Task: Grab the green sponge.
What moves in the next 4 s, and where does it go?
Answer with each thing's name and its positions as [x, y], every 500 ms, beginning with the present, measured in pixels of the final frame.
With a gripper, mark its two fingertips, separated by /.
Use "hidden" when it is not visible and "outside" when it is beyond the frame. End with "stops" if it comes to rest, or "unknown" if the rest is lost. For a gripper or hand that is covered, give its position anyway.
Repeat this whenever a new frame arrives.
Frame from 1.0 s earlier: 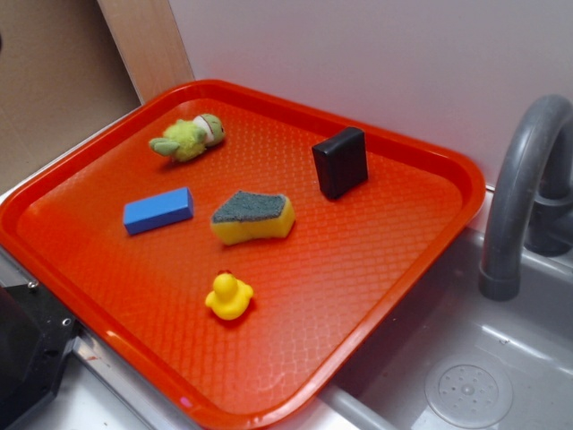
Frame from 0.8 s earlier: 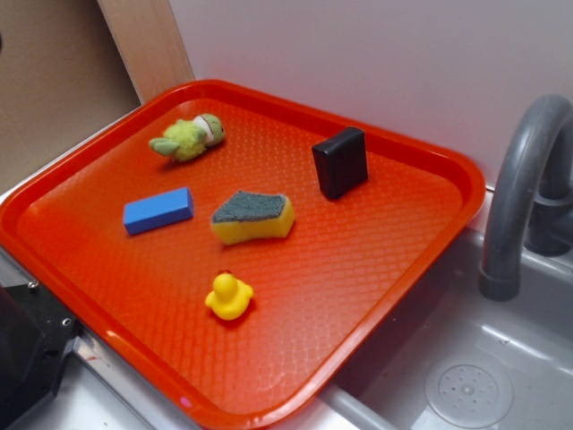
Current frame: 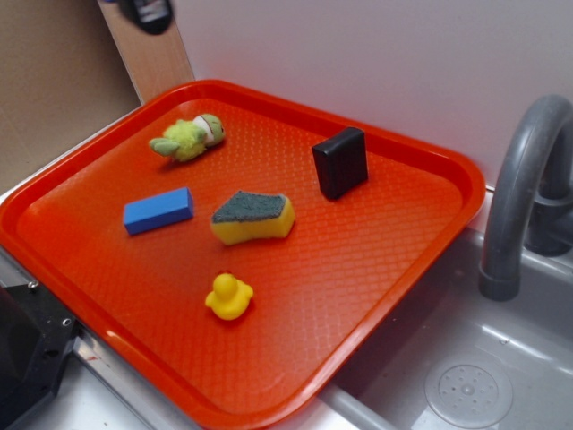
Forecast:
green and yellow sponge: [252, 218] [252, 218] [252, 218] [252, 218] [252, 218] [252, 220] [250, 230] [198, 154] [88, 62]
robot's right gripper: outside/[147, 23] [226, 18]/[228, 65] [235, 96]/[205, 144] [251, 133]/[240, 182] [269, 193]/[248, 240] [273, 208]/[257, 260] [270, 219]/[263, 255] [215, 148]/[225, 180] [84, 56]/[114, 77]

